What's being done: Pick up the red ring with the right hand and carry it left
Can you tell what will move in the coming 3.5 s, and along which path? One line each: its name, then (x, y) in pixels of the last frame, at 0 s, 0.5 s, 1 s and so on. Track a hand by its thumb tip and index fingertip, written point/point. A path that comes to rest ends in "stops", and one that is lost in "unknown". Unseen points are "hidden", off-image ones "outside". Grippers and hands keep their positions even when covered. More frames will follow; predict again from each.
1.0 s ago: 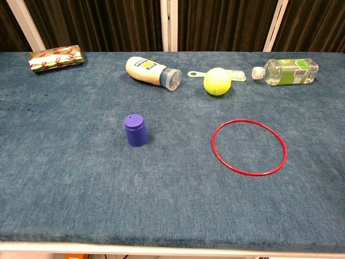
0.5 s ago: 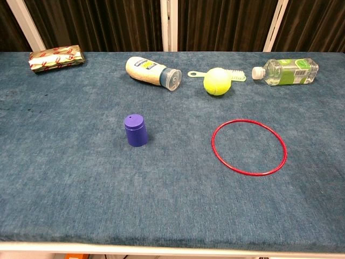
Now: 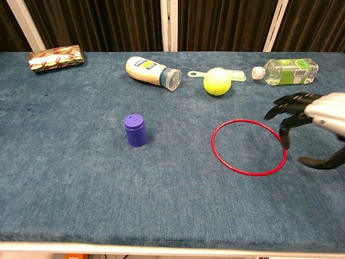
red ring: (249, 147) (249, 147) (249, 147) (259, 127) (208, 97) (184, 111) (159, 124) (140, 135)
right robot hand: (300, 160)/(287, 147) (288, 166)/(282, 160) (285, 167)/(280, 164) (285, 160)/(282, 156) (242, 130)/(238, 127) outside outside outside

